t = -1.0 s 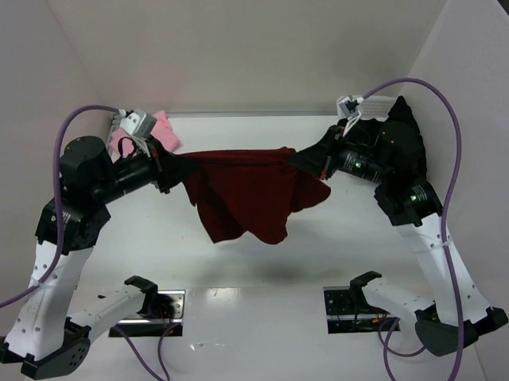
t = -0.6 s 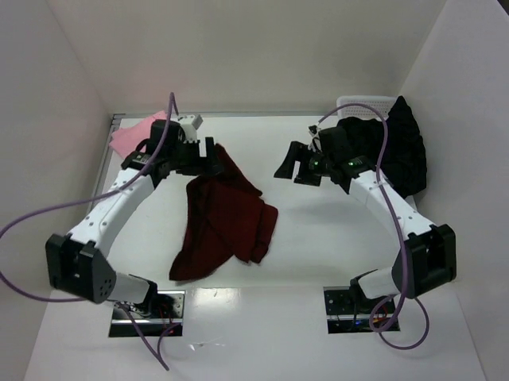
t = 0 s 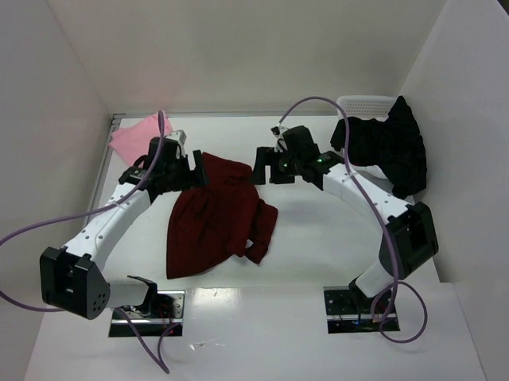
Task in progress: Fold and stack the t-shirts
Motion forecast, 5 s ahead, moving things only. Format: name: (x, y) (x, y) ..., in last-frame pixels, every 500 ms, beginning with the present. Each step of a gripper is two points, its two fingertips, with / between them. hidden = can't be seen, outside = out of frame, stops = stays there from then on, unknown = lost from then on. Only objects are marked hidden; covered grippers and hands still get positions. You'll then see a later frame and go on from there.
dark red t-shirt: (217, 216) (217, 216) (217, 216) (217, 216) (217, 216) (217, 216) (196, 204) (196, 210) stops
left gripper: (206, 184)/(187, 188) (205, 182)/(188, 187) (206, 166)/(193, 171) (206, 165)/(198, 169) (204, 166)/(200, 168) (202, 165)/(199, 168) (154, 148)/(152, 150) (155, 170)/(153, 173) (154, 171)/(152, 173) (154, 175)/(151, 178) (154, 179)/(151, 181)
right gripper: (252, 183)/(271, 183) (254, 189)/(271, 189) (258, 190)/(277, 190) (262, 189)/(281, 191) (262, 190)/(281, 191) (260, 189)/(279, 190) (253, 189)/(272, 188) (208, 193)/(227, 187) (177, 198)/(192, 209) (162, 206)/(177, 207) (155, 213)/(167, 222)

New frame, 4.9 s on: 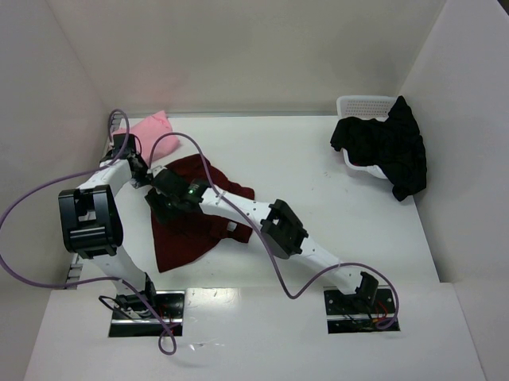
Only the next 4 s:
dark red t-shirt: (196, 210) (196, 210) (196, 210) (196, 210) (200, 202) (219, 168) (238, 140) (248, 165) (238, 210)
left gripper: (154, 179)/(151, 181) (154, 179)/(151, 181) (154, 179)/(151, 181) (154, 179)/(151, 181) (151, 171)/(148, 173) (138, 138)/(136, 142) (121, 114)/(119, 118) (78, 145)/(79, 150) (100, 145)/(101, 150)
right gripper: (154, 214)/(166, 223) (160, 213)/(170, 220) (165, 212)/(172, 217) (170, 206)/(174, 208) (189, 170)/(192, 172) (262, 124)/(262, 127) (335, 82)/(334, 86) (426, 82)/(424, 86) (387, 88)/(385, 92)

